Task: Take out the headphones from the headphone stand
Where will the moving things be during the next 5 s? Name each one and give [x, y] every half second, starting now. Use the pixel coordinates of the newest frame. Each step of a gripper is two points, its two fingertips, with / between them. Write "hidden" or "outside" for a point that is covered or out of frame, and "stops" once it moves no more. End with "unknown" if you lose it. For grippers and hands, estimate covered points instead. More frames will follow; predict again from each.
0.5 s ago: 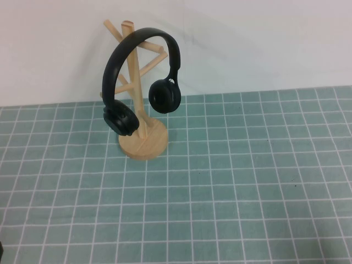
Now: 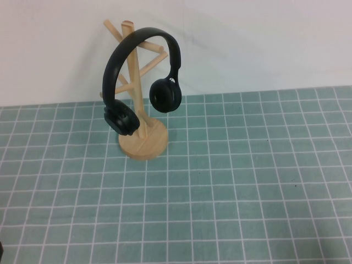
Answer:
black headphones: [141, 81] [141, 81] [141, 81] [141, 81] [141, 81] [141, 81] [141, 81] [141, 81] [140, 82] [142, 72] [161, 98]
black robot gripper: outside outside outside outside outside outside [166, 102]/[175, 86] [118, 82]/[129, 61] [100, 72]/[107, 56] [98, 64]/[102, 52] [112, 94]/[117, 84]

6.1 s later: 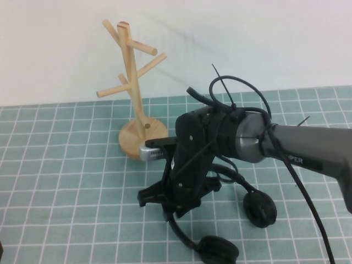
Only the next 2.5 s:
black robot gripper: [167, 219]/[177, 217] [200, 208]/[225, 202] [268, 206]/[293, 201] [313, 194]/[339, 190] outside outside

